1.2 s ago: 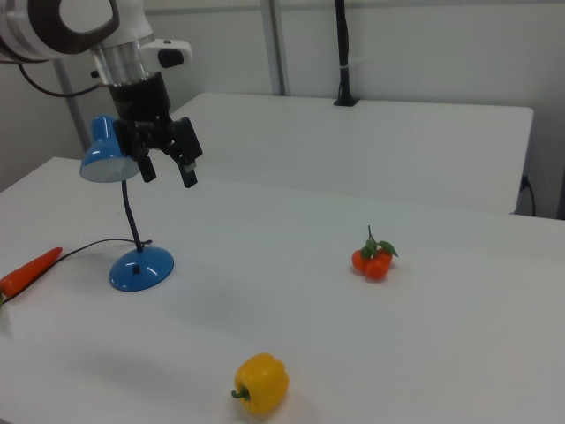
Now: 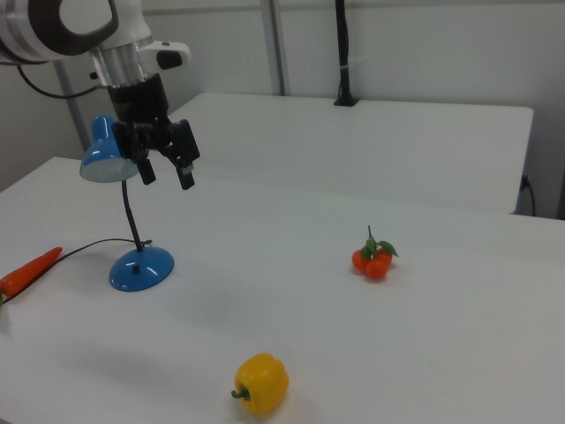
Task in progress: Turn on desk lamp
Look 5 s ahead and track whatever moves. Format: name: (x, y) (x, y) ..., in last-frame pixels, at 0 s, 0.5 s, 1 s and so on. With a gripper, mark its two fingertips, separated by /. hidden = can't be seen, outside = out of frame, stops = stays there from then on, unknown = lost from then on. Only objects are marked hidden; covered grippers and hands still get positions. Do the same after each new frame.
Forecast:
gripper: (188, 186)/(153, 182) (174, 191)/(167, 190) (166, 199)/(166, 199) (151, 236)/(151, 236) (146, 258)/(146, 258) (145, 262)/(145, 262) (137, 265)/(137, 265) (128, 266)/(127, 266) (129, 266)/(128, 266) (132, 265)/(132, 265) (135, 264)/(134, 264)

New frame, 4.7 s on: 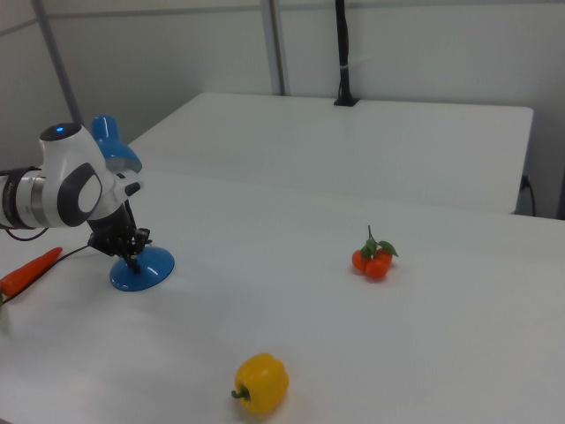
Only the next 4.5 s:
gripper: (134, 264)/(134, 264) (136, 264)/(136, 264) (138, 263)/(138, 263) (139, 264)/(138, 264) (140, 264)/(139, 264) (141, 261)/(141, 261) (144, 267)/(143, 267) (159, 234)/(158, 234) (177, 199)/(172, 198) (186, 186)/(153, 182)

